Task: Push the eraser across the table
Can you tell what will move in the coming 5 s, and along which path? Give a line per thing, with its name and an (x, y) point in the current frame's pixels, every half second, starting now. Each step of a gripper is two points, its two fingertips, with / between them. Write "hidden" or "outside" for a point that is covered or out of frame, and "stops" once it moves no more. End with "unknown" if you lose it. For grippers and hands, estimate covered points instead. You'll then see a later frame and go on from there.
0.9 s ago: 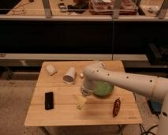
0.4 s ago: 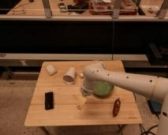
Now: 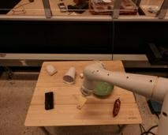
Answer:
robot's right gripper: (86, 93)/(79, 108) (86, 93)/(79, 108) (86, 93)/(79, 108) (82, 88)/(77, 102) (61, 80)/(62, 87) (60, 80)/(61, 87) (43, 85)/(45, 91) (33, 88)/(36, 93) (36, 91)/(37, 96) (38, 96)/(40, 102) (39, 100)/(40, 106)

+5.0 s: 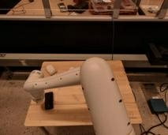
black eraser: (49, 101) (50, 100) (53, 99) (55, 97) (61, 94) (66, 93) (71, 93) (76, 93) (80, 93) (84, 93) (85, 93)
robot's right gripper: (39, 100)/(40, 106) (41, 100)/(42, 105) (46, 97)/(47, 103) (49, 95)/(50, 100) (55, 92)/(55, 97) (61, 90)/(61, 95) (66, 89)/(65, 94) (71, 89)/(71, 94) (76, 89)/(75, 94) (80, 89)/(79, 95) (80, 86)/(78, 98)

